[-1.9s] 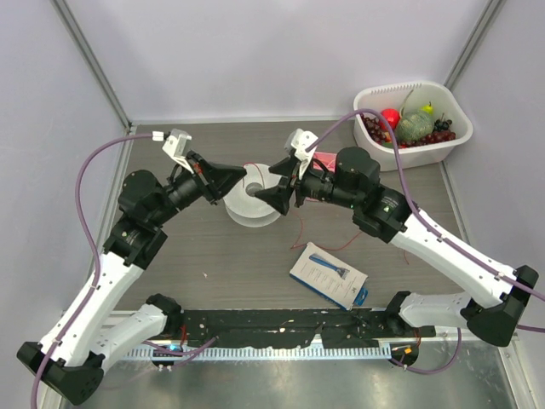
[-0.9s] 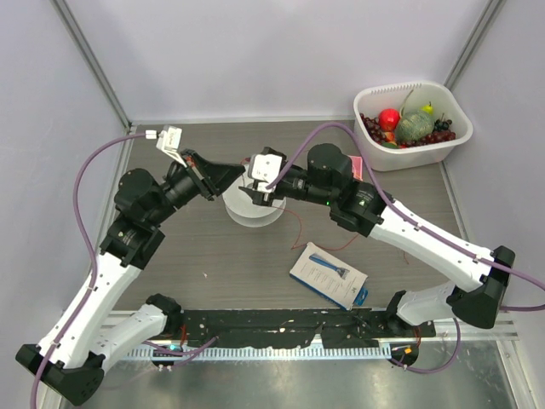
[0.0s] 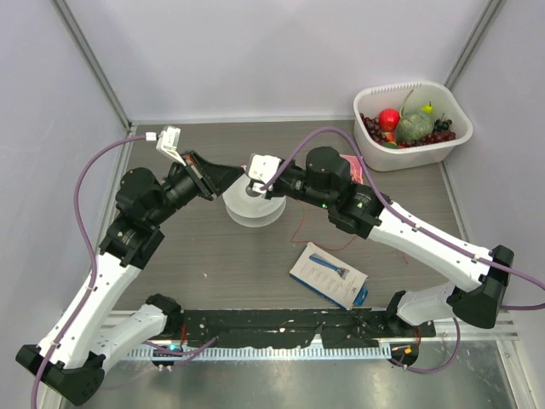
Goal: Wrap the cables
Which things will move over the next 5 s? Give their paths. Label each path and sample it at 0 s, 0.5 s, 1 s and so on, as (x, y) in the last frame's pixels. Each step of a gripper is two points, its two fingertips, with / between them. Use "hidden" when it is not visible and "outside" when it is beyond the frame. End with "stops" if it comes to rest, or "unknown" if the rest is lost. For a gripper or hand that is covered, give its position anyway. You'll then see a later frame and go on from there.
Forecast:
thin red cable: (317, 224) (319, 228) (321, 234) (321, 238) (321, 239) (321, 239) (321, 239) (321, 239) (321, 239) (321, 236) (321, 235)
robot's left gripper: (242, 168)/(243, 168) (235, 167)/(243, 169) (249, 192)/(252, 203) (258, 207)/(258, 224) (257, 204)/(258, 216) (256, 202)/(258, 217) (257, 204)/(259, 217) (258, 207)/(259, 214) (258, 210)/(258, 210) (258, 194)/(258, 194) (260, 191)/(260, 191)
robot's right gripper: (247, 167)/(247, 167) (256, 178)/(256, 178) (261, 204)/(261, 204) (260, 220)/(260, 220) (258, 221)/(258, 221) (258, 223)/(258, 223) (257, 222)/(257, 222) (258, 223)/(258, 223) (259, 226)/(259, 217) (280, 204)/(288, 177) (264, 211)/(268, 190)

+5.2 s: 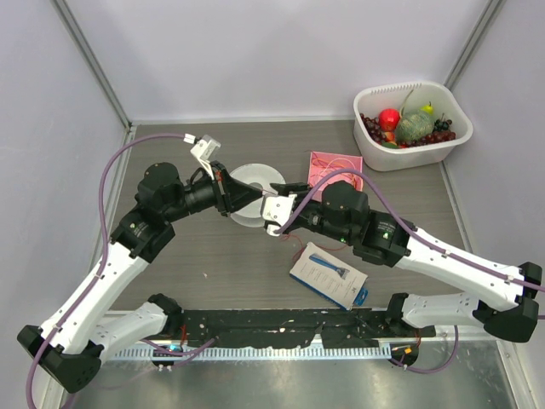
white spool: (254, 195) (254, 195) (254, 195) (254, 195) (254, 195) (254, 195) (252, 190) (243, 187) (232, 190) (226, 193) (226, 196)
thin red cable: (321, 234) (321, 234) (322, 234) (324, 231) (330, 223) (339, 211) (343, 203) (368, 145) (376, 128) (368, 154) (396, 146)
robot's left gripper: (261, 192)/(261, 192) (263, 193)/(263, 193) (264, 194)/(264, 194) (262, 192)/(265, 195) (211, 174)/(227, 169) (215, 204)/(226, 192) (241, 193)/(243, 190) (233, 179)/(233, 179) (228, 189)/(229, 189) (220, 192)/(221, 192) (222, 195)/(223, 196)
robot's right gripper: (265, 202)/(269, 185) (266, 197)/(268, 185) (266, 196)/(267, 190) (267, 193)/(267, 193) (309, 150)/(309, 150) (334, 134)/(334, 134) (339, 132)/(339, 132) outside outside outside outside

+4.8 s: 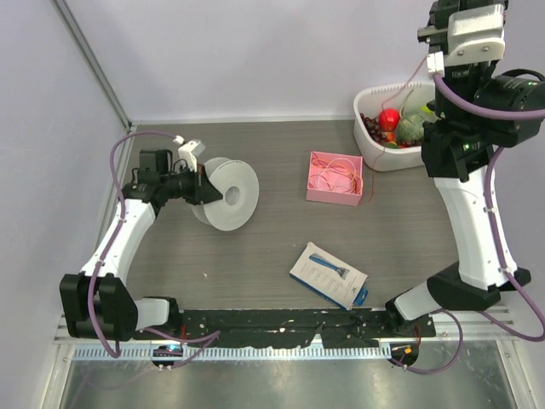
white spool: (225, 193) (233, 210) (243, 231) (244, 240) (246, 243) (247, 244) (248, 245) (247, 245) (247, 246) (246, 246) (243, 247)
thin red cable: (386, 128) (373, 177) (339, 222) (329, 244) (325, 254) (324, 255) (323, 255) (321, 257) (318, 259) stops
robot's left gripper: (222, 195)/(222, 195) (232, 214)/(232, 215) (228, 242)/(228, 242) (230, 252)/(230, 253) (234, 255)/(234, 255) (235, 247)/(236, 260) (225, 217)/(235, 242) (231, 207)/(241, 228) (241, 221)/(244, 240) (246, 221)/(248, 235) (247, 225)/(247, 233)
robot's right gripper: outside (367, 25)/(367, 25) (291, 172)/(291, 172) (267, 221)/(267, 221) (255, 228)/(255, 228) (256, 232)/(256, 232) (257, 230)/(257, 230) (257, 232)/(257, 232) (259, 228)/(259, 228) (257, 230)/(257, 230) (252, 229)/(252, 229)

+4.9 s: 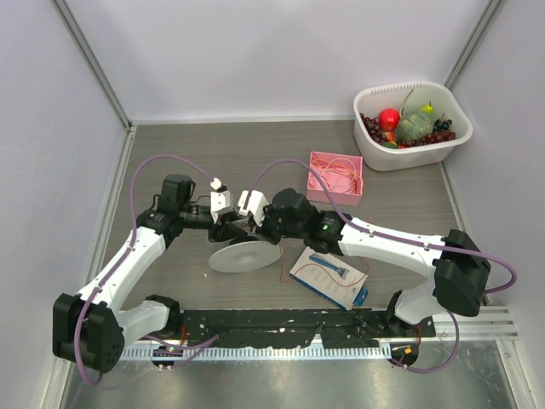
robot's right gripper: (252, 229)/(252, 229) (251, 229)/(251, 229) (250, 231)/(250, 231) (255, 235)/(259, 225) (251, 234)/(258, 212) (249, 235)/(251, 226) (249, 233)/(249, 233) stops

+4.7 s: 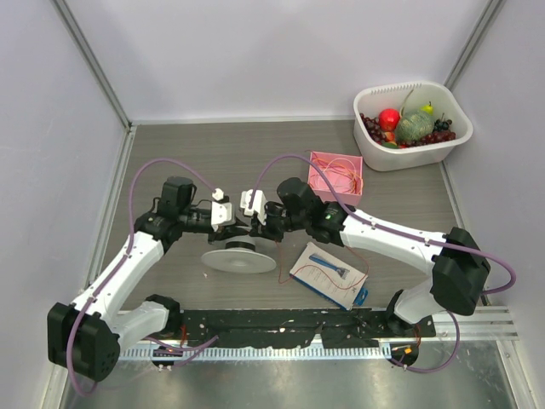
white spool: (240, 249) (239, 242) (237, 236) (231, 209) (226, 172) (219, 155) (211, 144) (212, 145) (220, 154) (229, 164) (229, 140)
thin red cable: (313, 261) (315, 255) (316, 249) (311, 236) (297, 220) (271, 212) (242, 207) (240, 203) (261, 200) (282, 198) (276, 179)
robot's left gripper: (248, 229)/(248, 233) (249, 230)/(249, 233) (241, 219)/(242, 221) (230, 172)/(230, 173) (204, 139)/(204, 139) (188, 109)/(188, 109) (168, 100)/(169, 99) (200, 149)/(201, 149) (221, 187)/(222, 187) (227, 177)/(228, 178) (203, 89)/(204, 90)
robot's right gripper: (250, 233)/(250, 233) (250, 233)/(250, 233) (267, 209)/(276, 188) (303, 191)/(317, 172) (304, 204)/(316, 181) (277, 217)/(288, 197) (264, 216)/(264, 216) (245, 216)/(245, 216) (254, 181)/(254, 181) (284, 169)/(296, 142) (285, 187)/(298, 161)

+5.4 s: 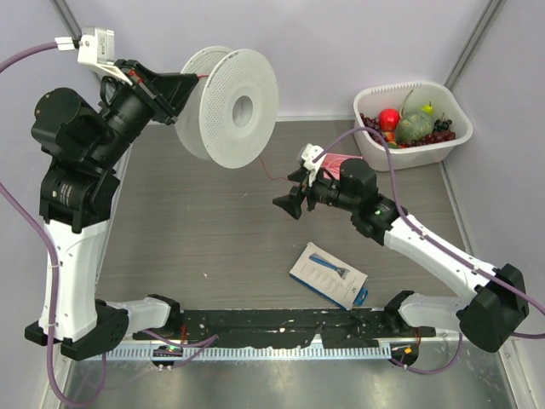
white spool: (227, 107) (231, 100) (233, 96) (228, 91) (216, 101) (224, 163) (237, 218) (249, 210) (243, 156) (226, 138) (225, 121)
thin red cable: (261, 157) (252, 149) (251, 150) (260, 152) (242, 167) (241, 178) (254, 175) (276, 168) (271, 162) (258, 163) (252, 156)
robot's left gripper: (195, 74)/(195, 74) (195, 65)/(196, 65) (195, 62)/(196, 62) (186, 57)/(187, 57) (181, 71)/(182, 71) (209, 143)/(210, 143) (229, 194)/(230, 194) (238, 186)/(238, 186) (207, 129)/(207, 129) (188, 119)/(188, 119) (181, 94)/(181, 94)
robot's right gripper: (274, 200)/(287, 177) (281, 189)/(295, 174) (268, 196)/(284, 180) (276, 199)/(277, 198) (276, 208)/(276, 208) (250, 215)/(250, 215) (268, 141)/(268, 141) (296, 151)/(296, 151) (286, 178)/(286, 178) (262, 194)/(262, 194) (269, 182)/(279, 171)

